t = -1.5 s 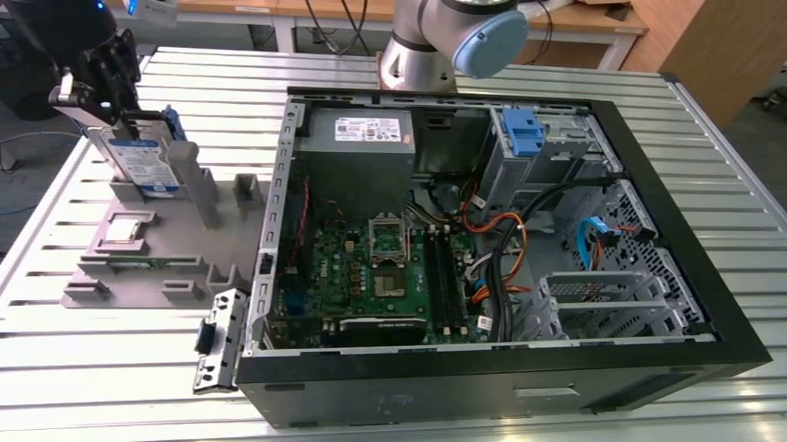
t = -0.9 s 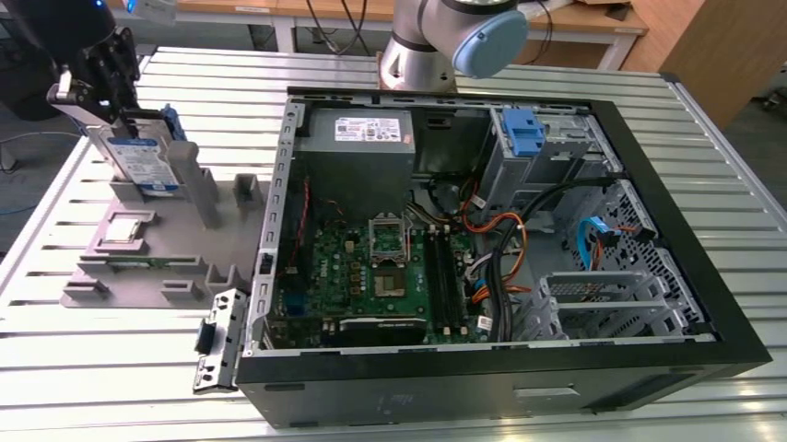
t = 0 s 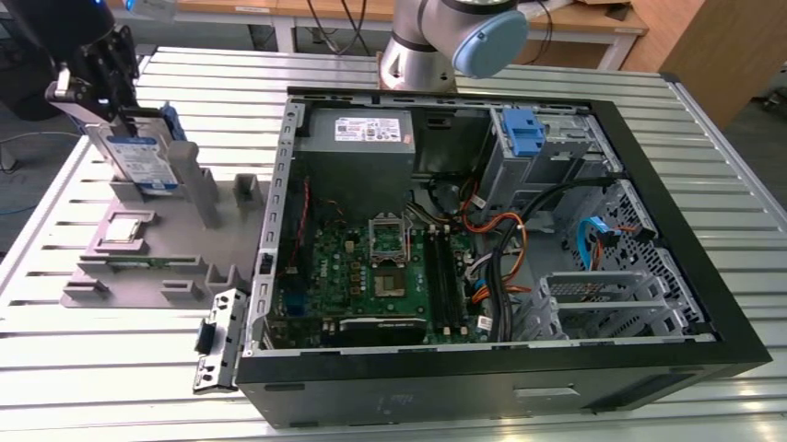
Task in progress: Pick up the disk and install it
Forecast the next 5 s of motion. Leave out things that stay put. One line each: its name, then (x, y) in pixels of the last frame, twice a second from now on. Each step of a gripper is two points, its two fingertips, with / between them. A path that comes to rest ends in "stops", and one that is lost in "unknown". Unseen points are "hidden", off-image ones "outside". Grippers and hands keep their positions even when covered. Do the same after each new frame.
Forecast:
gripper: (135, 121)/(127, 136) (134, 119)/(126, 133) (134, 118)/(126, 132) (134, 118)/(126, 132) (134, 118)/(126, 132) (133, 117)/(125, 131) (131, 113)/(123, 127) stops

